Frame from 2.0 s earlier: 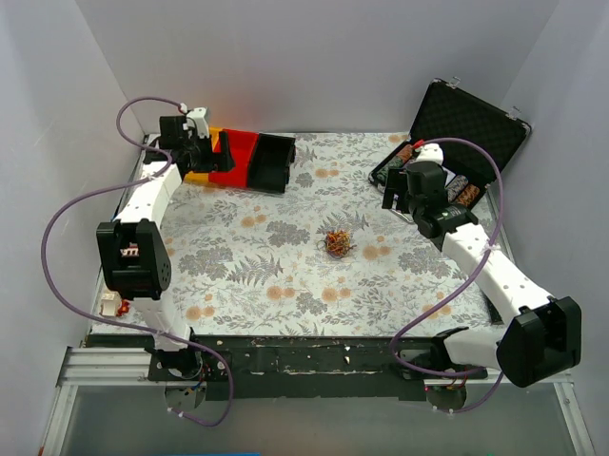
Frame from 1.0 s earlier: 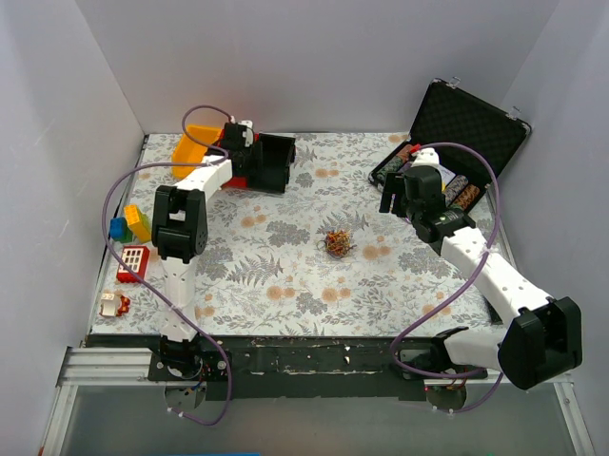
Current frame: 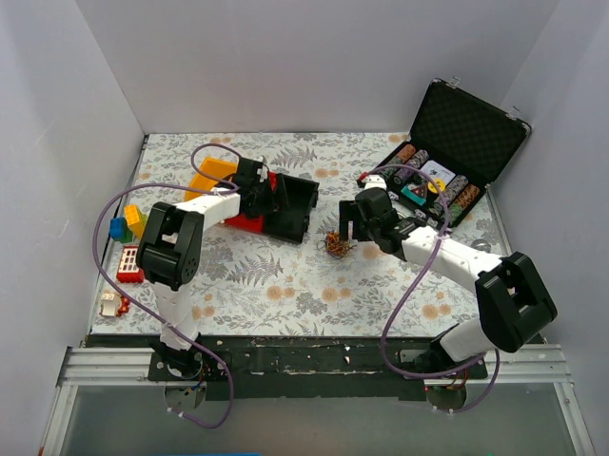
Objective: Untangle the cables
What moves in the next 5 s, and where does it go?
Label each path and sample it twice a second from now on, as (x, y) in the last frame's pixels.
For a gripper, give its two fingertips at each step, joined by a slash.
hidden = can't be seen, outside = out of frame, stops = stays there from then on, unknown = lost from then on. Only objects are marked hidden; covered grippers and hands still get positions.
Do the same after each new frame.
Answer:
yellow, red and black three-bin tray: (252, 199) (258, 200) (263, 204) (267, 210) (272, 215) (278, 222) (283, 223) stops
bundle of thin multicoloured cables: (337, 243) (331, 259) (329, 268) (327, 276) (325, 284) (324, 284) (324, 284) (324, 284) (319, 283) stops
robot's left gripper: (267, 215)/(292, 208) (275, 213)/(295, 205) (289, 220)/(307, 211) (286, 218)/(310, 204) (246, 182)/(273, 173) (202, 192)/(233, 188) (214, 214)/(238, 214) (213, 201)/(244, 201) (266, 216)/(289, 233) (291, 254)/(308, 274) (304, 266)/(316, 282)
robot's right gripper: (341, 229)/(368, 227) (328, 245)/(346, 244) (316, 279)/(339, 274) (332, 231)/(359, 229) (321, 221)/(337, 220) (335, 227)/(342, 226) (342, 225)/(350, 224) (341, 220)/(361, 219) (333, 286)/(347, 282) (312, 298)/(315, 296) (326, 283)/(340, 278)

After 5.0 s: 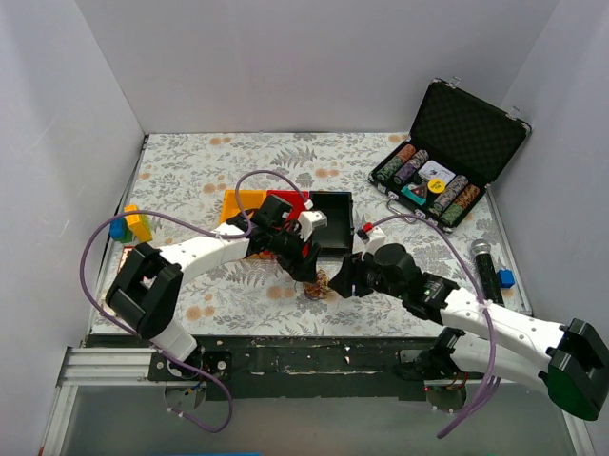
bundle of thin multicoloured cables: (317, 284) (317, 284) (315, 284) (311, 284) (307, 284) (307, 284) (310, 282) (320, 285) (329, 290) (316, 294) (312, 295)
robot's left gripper: (305, 266)/(317, 281) (314, 271)/(318, 274) (310, 275)/(313, 278) (304, 277)/(308, 280) (299, 277)/(302, 281) (299, 277)/(302, 281) (297, 278)/(301, 282) (279, 269)/(282, 272) (288, 261)/(303, 278) (303, 268)/(313, 280) (304, 272)/(310, 279)
robot's right gripper: (329, 283)/(342, 278) (336, 290)/(346, 288) (331, 288)/(331, 288) (334, 279)/(334, 279) (332, 284)/(340, 283) (321, 281)/(328, 281) (326, 276)/(326, 276) (351, 280)/(351, 280) (346, 294)/(346, 294) (331, 287)/(331, 287) (328, 286)/(328, 286)

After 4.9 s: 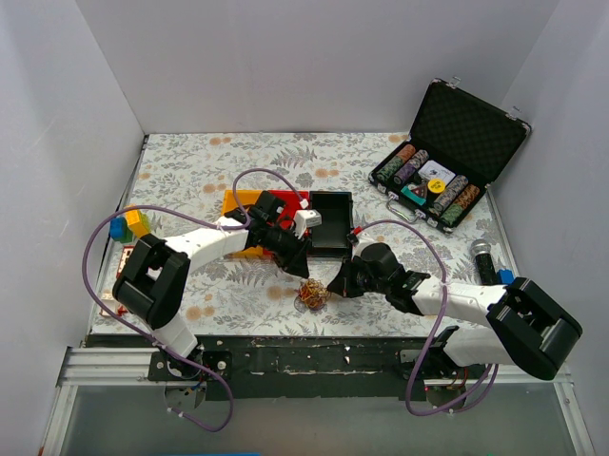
bundle of thin multicoloured cables: (312, 294) (311, 296) (312, 296) (312, 296) (312, 296) (313, 295) (316, 290) (320, 289) (302, 272) (297, 272) (303, 285)
robot's left gripper: (306, 272)/(309, 276) (299, 277)/(307, 287) (293, 272)/(305, 288) (298, 282)/(303, 289) (300, 285)/(303, 290) (287, 284)/(288, 285) (252, 262)/(253, 263) (221, 255)/(222, 256) (176, 221)/(178, 221) (176, 230)/(177, 231) (210, 248)/(211, 250)
robot's right gripper: (328, 286)/(328, 286) (328, 286)/(328, 286) (328, 285)/(328, 285) (328, 285)/(328, 285) (328, 285)/(328, 285) (333, 283)/(333, 283) (359, 286)/(359, 286) (399, 301)/(399, 301) (408, 303)/(408, 303) (410, 278)/(410, 278) (391, 284)/(406, 287)

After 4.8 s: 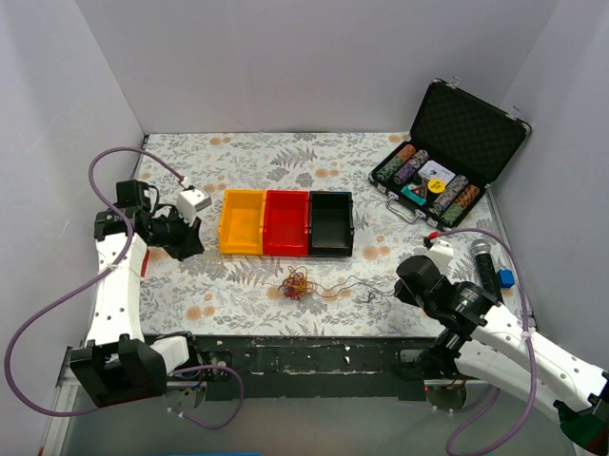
bundle of thin multicoloured cables: (304, 284) (303, 286) (303, 287) (301, 286) (299, 286) (298, 287) (303, 288) (290, 276) (288, 260) (297, 253) (307, 262)
robot's left gripper: (202, 248)/(204, 249) (213, 248)/(214, 249) (215, 246)/(216, 247) (217, 246)/(218, 247) (217, 246)/(218, 247) (218, 246)/(219, 247) (215, 254)/(216, 255) (202, 262)/(203, 263) (192, 265)/(193, 266) (187, 271)/(188, 273) (174, 277)/(175, 278)
robot's right gripper: (397, 285)/(403, 286) (352, 270)/(369, 268) (318, 272)/(333, 268) (313, 298)/(329, 289) (328, 306)/(329, 305) (317, 295)/(317, 295) (333, 255)/(333, 255) (401, 222)/(401, 222) (491, 197)/(491, 197) (565, 178)/(565, 178) outside

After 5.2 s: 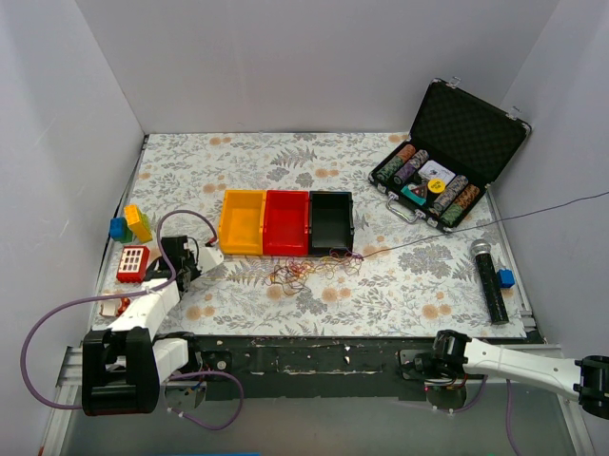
bundle of thin multicoloured cables: (312, 269) (310, 267) (317, 277) (319, 279) (322, 279) (322, 279) (322, 279) (323, 281) (330, 277) (340, 270) (352, 261)
robot's left gripper: (169, 272)/(170, 274) (168, 273)/(169, 274) (186, 237)/(194, 245) (189, 231)/(210, 258) (278, 243)/(288, 275) (317, 253)/(327, 281) (326, 273)/(334, 299) (325, 284)/(325, 285) (310, 287)/(311, 289) (289, 300)/(290, 301) (279, 300)/(279, 301)
robot's right gripper: outside outside (440, 198)/(440, 198) (398, 262)/(398, 262) (404, 268)/(421, 274) (376, 264)/(398, 270) (381, 278)/(384, 279) (391, 274)/(391, 274) (415, 254)/(415, 254) (454, 224)/(454, 224) (479, 196)/(479, 196)

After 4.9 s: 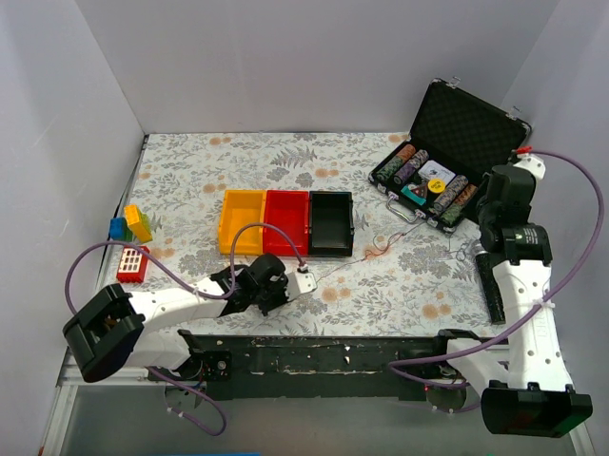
bundle of thin multicoloured cables: (349, 264) (366, 240) (362, 230) (339, 251) (316, 273) (302, 287) (302, 287) (294, 288) (297, 287) (303, 284) (308, 281)
robot's left gripper: (280, 300)/(280, 301) (276, 299)/(277, 301) (266, 290)/(271, 305) (277, 267)/(291, 300) (303, 227)/(320, 261) (329, 235)/(333, 259) (347, 245)/(343, 276) (351, 254)/(350, 256) (342, 250)/(336, 282) (289, 247)/(299, 278) (238, 244)/(249, 271)
robot's right gripper: (473, 202)/(473, 202) (511, 146)/(511, 146) (503, 120)/(503, 120) (414, 204)/(414, 204) (382, 218)/(382, 218) (378, 239)/(378, 239) (363, 247)/(363, 247) (348, 250)/(348, 250) (351, 244)/(351, 244) (396, 235)/(411, 232) (330, 256)/(349, 244)

